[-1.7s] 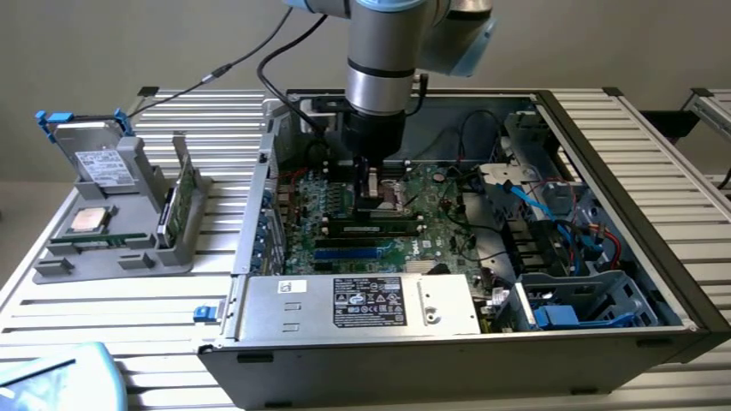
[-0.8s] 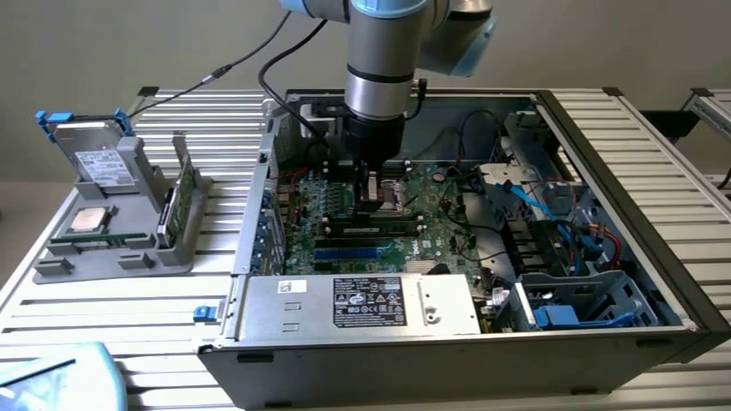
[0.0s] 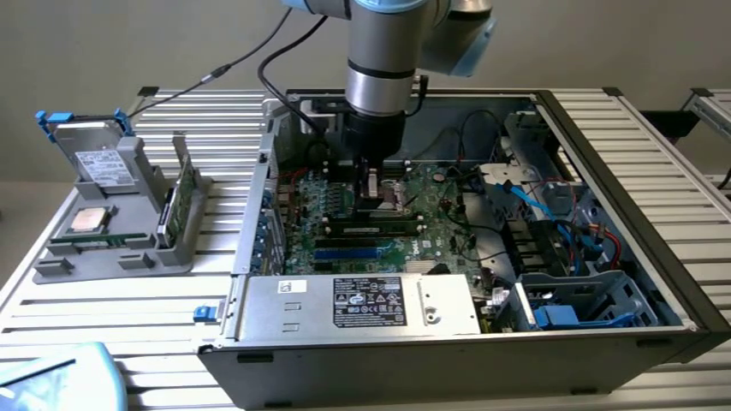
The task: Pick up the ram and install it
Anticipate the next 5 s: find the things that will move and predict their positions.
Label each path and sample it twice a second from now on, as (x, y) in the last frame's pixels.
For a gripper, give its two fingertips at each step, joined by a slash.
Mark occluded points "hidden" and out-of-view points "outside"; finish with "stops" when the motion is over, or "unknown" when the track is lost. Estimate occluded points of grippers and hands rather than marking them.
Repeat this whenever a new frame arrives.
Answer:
gripper: (360, 217)/(360, 217) (368, 215)/(368, 215) (377, 213)/(377, 214) stops

